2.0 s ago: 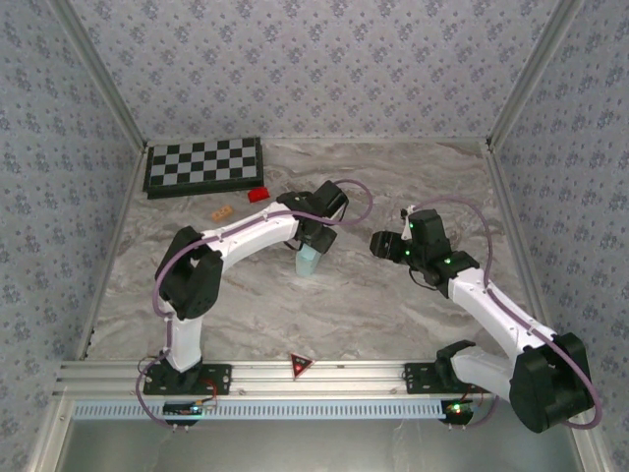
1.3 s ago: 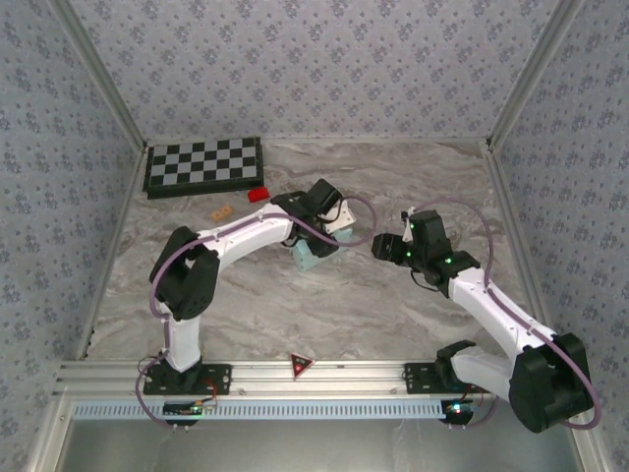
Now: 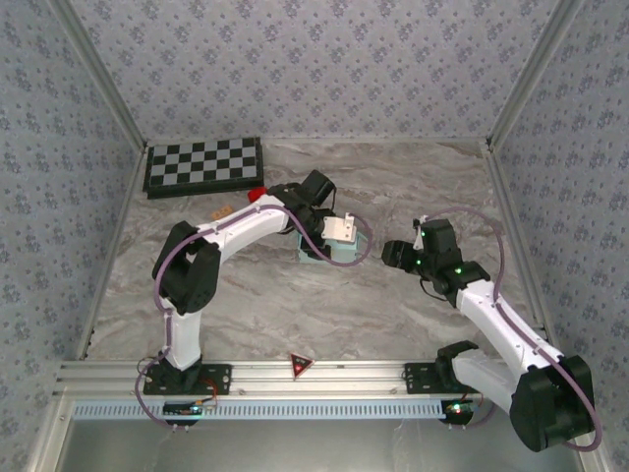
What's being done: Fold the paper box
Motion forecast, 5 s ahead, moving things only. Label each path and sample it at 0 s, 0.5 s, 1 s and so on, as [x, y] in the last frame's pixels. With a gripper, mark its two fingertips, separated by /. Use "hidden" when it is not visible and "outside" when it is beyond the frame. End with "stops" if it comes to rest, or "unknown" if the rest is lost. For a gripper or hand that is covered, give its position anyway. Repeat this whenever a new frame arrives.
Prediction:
robot's left gripper: [332, 233]/[329, 254] [334, 217]/[333, 245] [301, 193]/[318, 215] [269, 204]/[291, 211] [282, 230]/[296, 236] [289, 233]/[298, 237] [291, 234]/[297, 237] stops
robot's right gripper: [388, 250]/[409, 255] [388, 250]/[409, 254] [384, 239]/[406, 240] [371, 234]/[389, 232] [359, 237]/[373, 234] [358, 240]/[370, 237] [359, 241]/[368, 239] [359, 239]/[364, 238] [357, 238]/[362, 237] [355, 235]/[360, 234] [353, 234]/[358, 234]

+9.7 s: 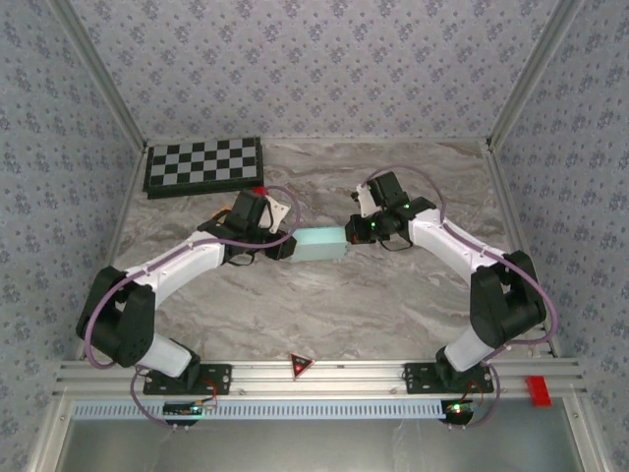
robot's left gripper: [285, 242]/[293, 245] [282, 241]/[292, 245] [280, 238]/[292, 243] [276, 230]/[291, 234] [281, 228]/[293, 231] [284, 230]/[291, 231] [285, 230]/[290, 231] [284, 231]/[289, 232] [283, 240]/[287, 241] stops

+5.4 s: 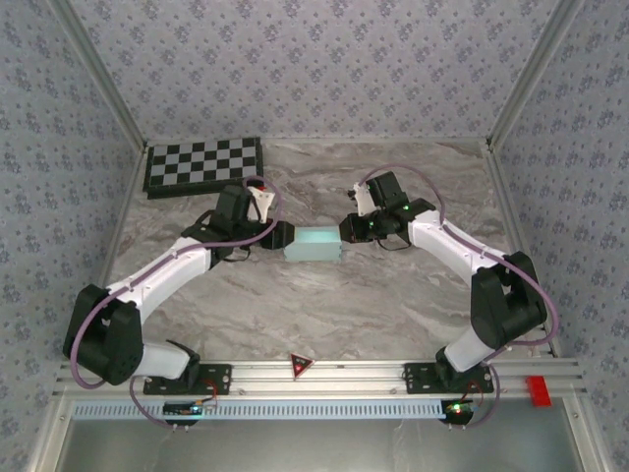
robot's left gripper: [280, 230]/[293, 232] [278, 228]/[291, 227] [276, 233]/[290, 233] [276, 237]/[289, 237] [277, 237]/[288, 237] [274, 227]/[290, 227] [275, 215]/[297, 229] [303, 208]/[311, 235] [306, 227]/[308, 247] [311, 229]/[313, 244] [313, 232]/[316, 249]
robot's right gripper: [341, 235]/[344, 234] [341, 235]/[344, 235] [341, 240]/[343, 239] [341, 239]/[343, 239] [340, 236]/[343, 236] [346, 233]/[356, 232] [364, 247]/[378, 246] [370, 249]/[385, 248] [373, 248]/[388, 247] stops

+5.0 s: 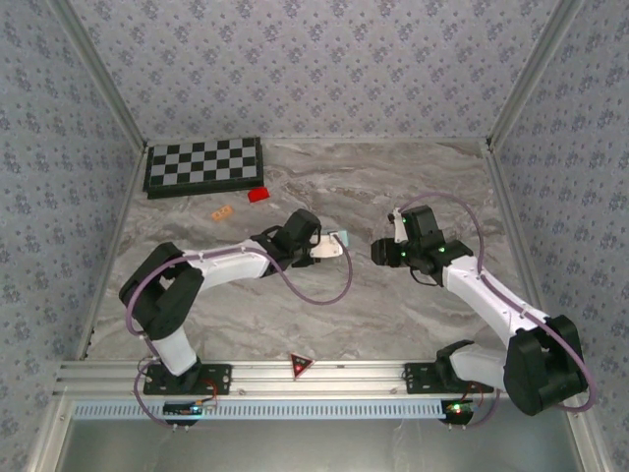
robot's left gripper: [313, 232]/[316, 249] [316, 232]/[319, 250] [317, 233]/[320, 258] [317, 230]/[322, 260] [274, 202]/[297, 226] [193, 210]/[227, 216] [171, 223]/[207, 222] [179, 222]/[213, 221] [181, 227]/[214, 226] stops
robot's right gripper: [376, 251]/[391, 250] [377, 251]/[393, 251] [379, 251]/[394, 251] [382, 249]/[397, 250] [411, 239]/[428, 241] [439, 234]/[457, 237] [445, 231]/[466, 237] [438, 223]/[460, 227] [427, 228]/[450, 230] [425, 222]/[459, 225] [424, 222]/[458, 225]

